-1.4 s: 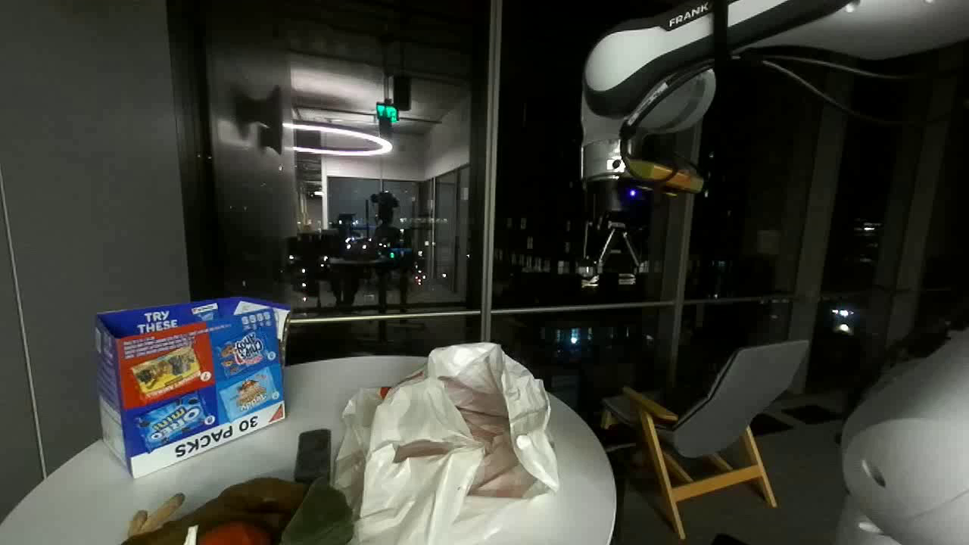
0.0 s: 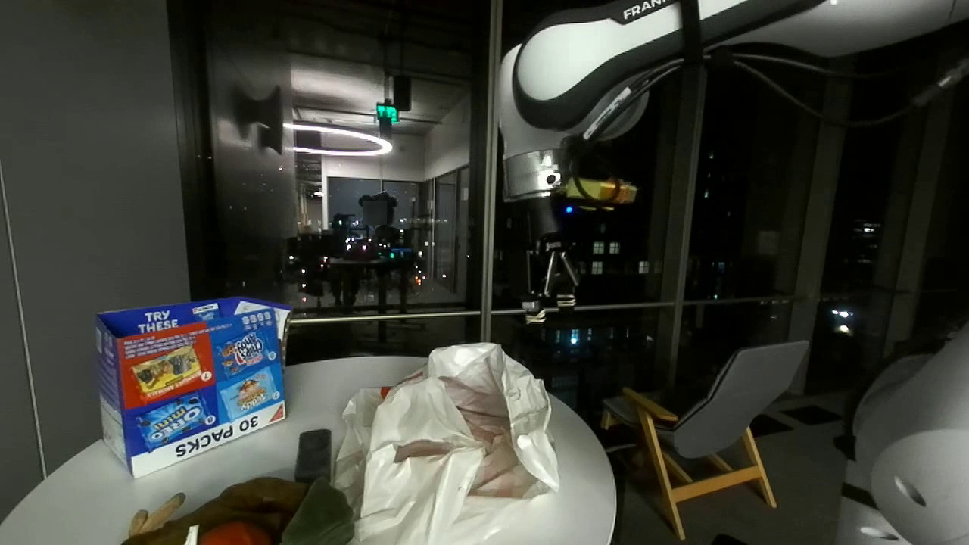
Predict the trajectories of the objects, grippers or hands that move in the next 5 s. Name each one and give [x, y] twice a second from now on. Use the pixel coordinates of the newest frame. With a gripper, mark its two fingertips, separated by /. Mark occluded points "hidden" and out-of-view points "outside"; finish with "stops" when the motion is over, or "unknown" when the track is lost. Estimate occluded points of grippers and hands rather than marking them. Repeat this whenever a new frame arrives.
red plush vegetable with green leaves: [279, 533] [279, 533] [279, 533] [279, 533] [278, 534] [277, 536] [276, 539] [294, 504] [315, 463] [421, 380] [500, 341]
gripper: [567, 311]/[540, 327] [493, 368]/[477, 404] [423, 418]/[426, 468] [350, 475]/[371, 531] [267, 513]/outside [244, 531]/outside [261, 532]/outside [290, 531]/[293, 536] [323, 473]/[324, 475] [397, 360]/[397, 361] [529, 345]/[529, 347]

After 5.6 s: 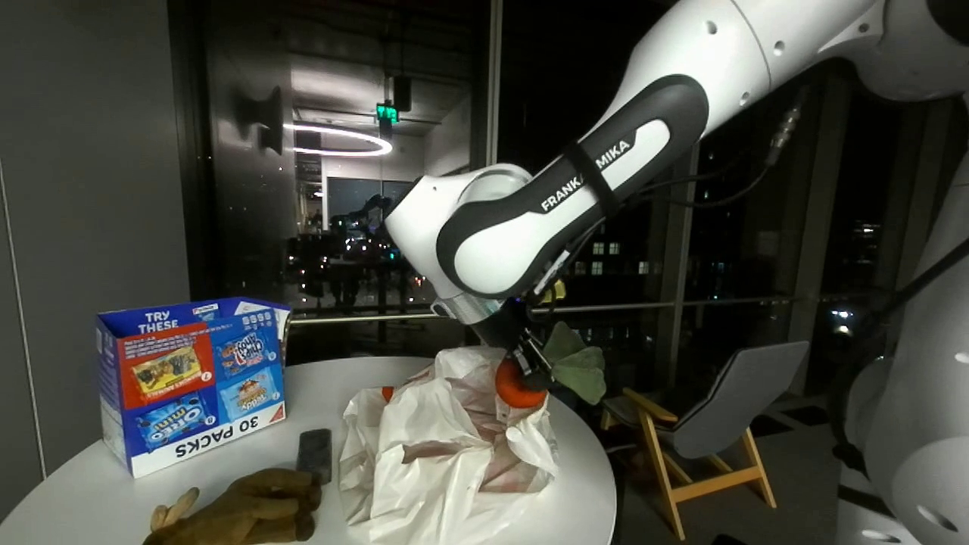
red plush vegetable with green leaves: [547, 374] [516, 376] [484, 409] [468, 422] stops
gripper: [551, 380]/[552, 382] [519, 375]/[520, 377] [484, 414]/[485, 417] [461, 423]/[462, 426] [465, 425]/[466, 444] [477, 365]/[476, 401] [491, 358]/[500, 388] [460, 385]/[488, 420] [455, 389]/[485, 426] [389, 427]/[425, 467] [282, 449]/[331, 484]

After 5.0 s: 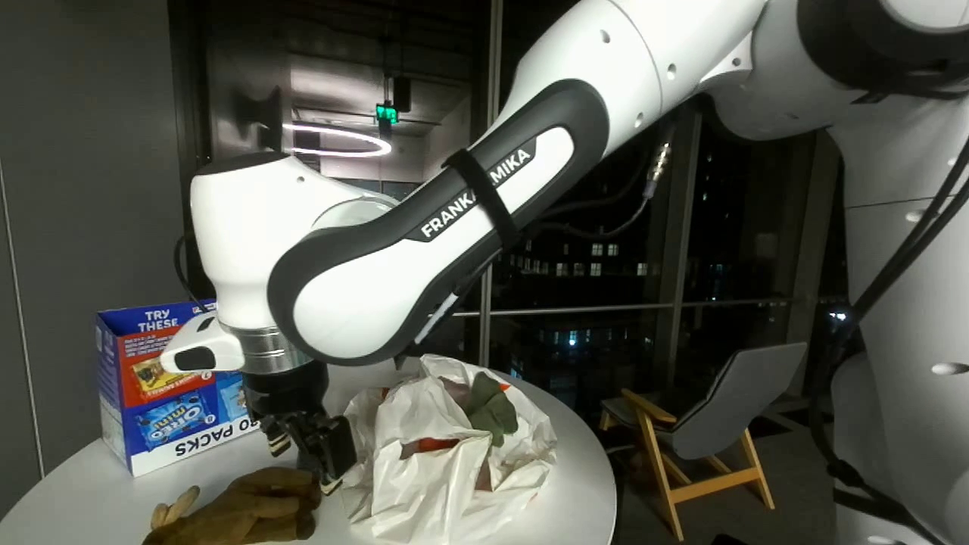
brown plush moose: [238, 512] [238, 512] [238, 512] [238, 512] [234, 511] [246, 435] [344, 358] [453, 333] [534, 344] [552, 346] [490, 376]
gripper: [282, 449]/[331, 484] [194, 474]/[254, 498] [178, 504]/[240, 521] [188, 528]/[228, 536] [197, 529]/[211, 531] [209, 435]/[220, 440] [315, 340]/[322, 347] [427, 320]/[433, 327] [509, 336]/[514, 343] [535, 334]/[541, 341] [470, 359]/[477, 364]

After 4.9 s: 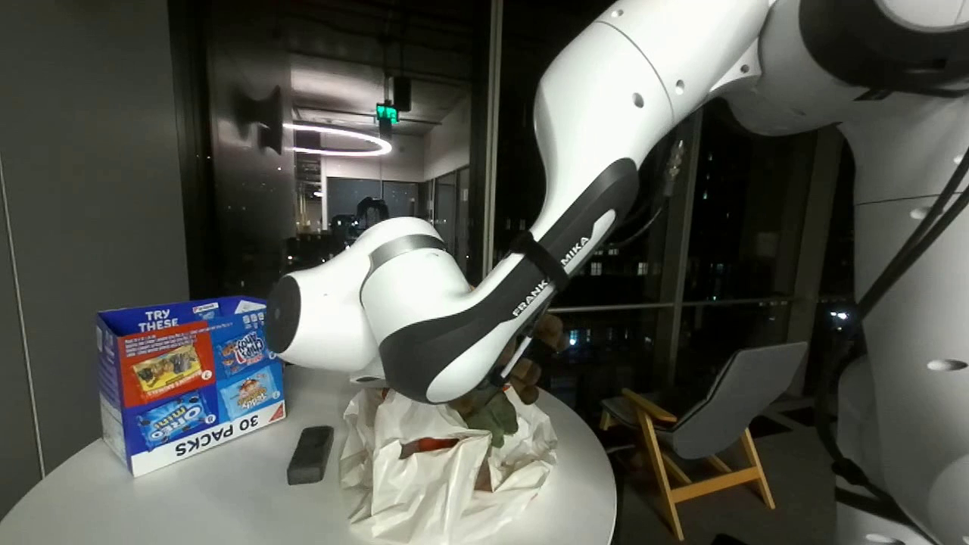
red plush vegetable with green leaves: [468, 427] [463, 438] [452, 452] [448, 464] [448, 470] [446, 477] [445, 472] [438, 461] [429, 447] [423, 440] [422, 440]
brown plush moose: [498, 371] [450, 401] [434, 402] [442, 399] [463, 423] [462, 456] [449, 458] [438, 450] [425, 434] [418, 424] [421, 420]
white plastic bag: [445, 454] [440, 463] [431, 468] [426, 469] [427, 473] [424, 474] [419, 469] [414, 457] [407, 442] stops
dark grey eraser block: [310, 454] [310, 454] [304, 458] [292, 465] stops
gripper: [480, 354]/[487, 359] [427, 391]/[434, 395] [396, 419]/[404, 423] [420, 387]/[426, 391] [431, 428]/[438, 429] [436, 474]/[443, 472] [419, 489]/[424, 490] [416, 456]/[419, 460] [396, 434]/[398, 441] [393, 390]/[394, 399] [401, 388]/[403, 396]

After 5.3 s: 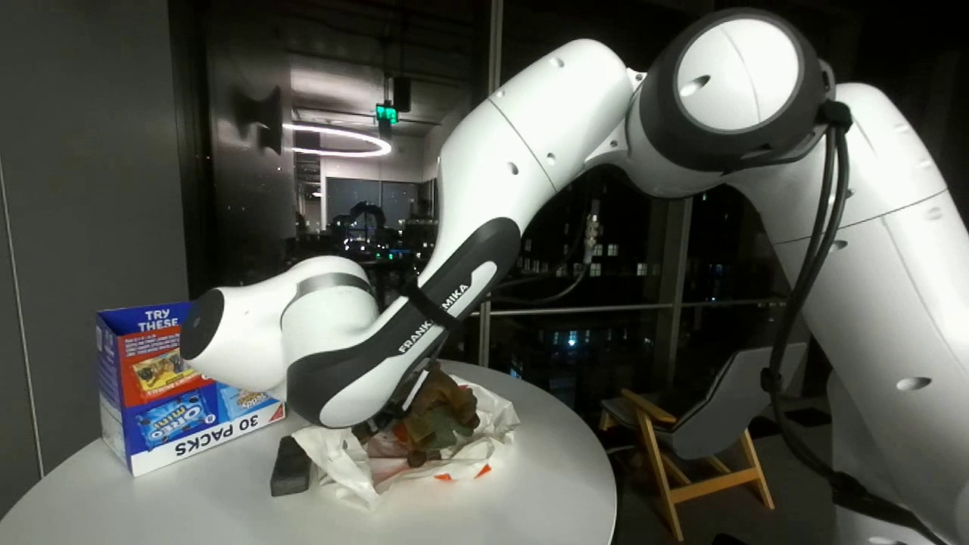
brown plush moose: [422, 418] [411, 424] [401, 430] stops
gripper: [394, 399]/[396, 407] [374, 428]/[377, 436] [369, 407]/[379, 435] [335, 362]/[358, 402] [262, 399]/[300, 440] [232, 461]/[287, 488] [242, 463]/[302, 471] [232, 476]/[294, 480] [235, 494]/[296, 491] [217, 491]/[277, 494] [243, 461]/[299, 461]

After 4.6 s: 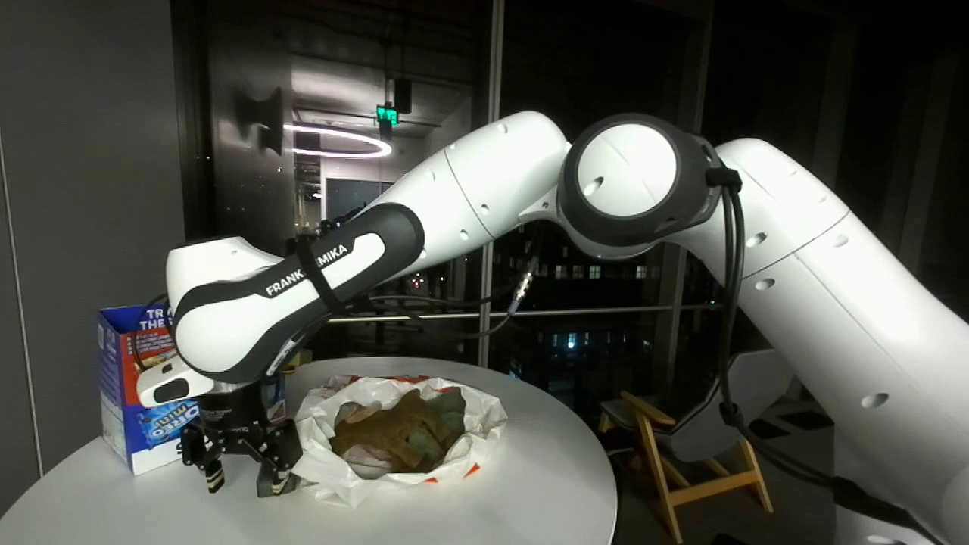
dark grey eraser block: [279, 468] [279, 466] [279, 465] [263, 453] [247, 441] [291, 436] [345, 432] [352, 437] [344, 444] stops
gripper: [221, 485]/[281, 487] [248, 457]/[303, 458] [258, 455]/[312, 457] [262, 473]/[299, 475] [238, 455]/[276, 461] [261, 369]/[292, 384] [350, 417]/[380, 423] [356, 469]/[391, 470] [334, 468]/[367, 475] [325, 460]/[357, 470] [330, 449]/[362, 459]

